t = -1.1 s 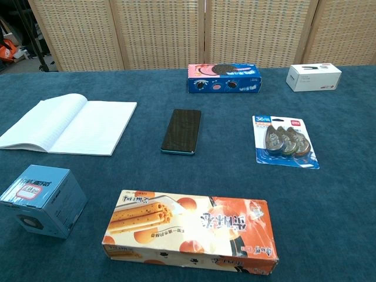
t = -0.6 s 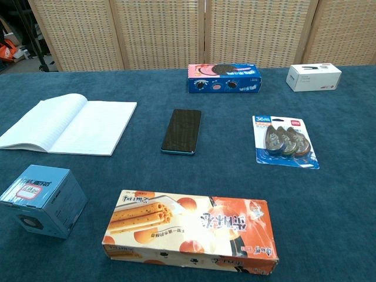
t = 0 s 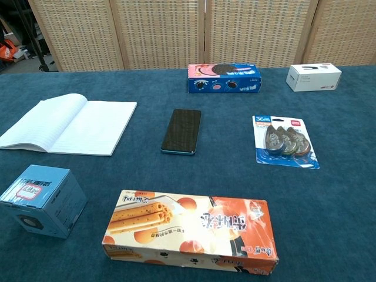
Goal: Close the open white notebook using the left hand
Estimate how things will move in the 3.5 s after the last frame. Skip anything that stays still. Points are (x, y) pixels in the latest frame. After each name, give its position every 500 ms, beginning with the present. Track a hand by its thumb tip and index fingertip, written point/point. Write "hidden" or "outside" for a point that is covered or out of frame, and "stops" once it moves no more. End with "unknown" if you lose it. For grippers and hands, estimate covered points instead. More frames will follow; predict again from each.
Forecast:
white notebook with yellow-striped cover: (69, 125) (69, 125) (69, 125) (68, 124) (69, 118) (81, 115) (105, 122) (105, 122)
left robot hand: outside (16, 148)/(24, 101) (22, 152)/(27, 107) (21, 146)/(26, 105) (23, 133)/(35, 91) (46, 122)/(69, 76) (87, 118)/(120, 69) (43, 105)/(52, 29)

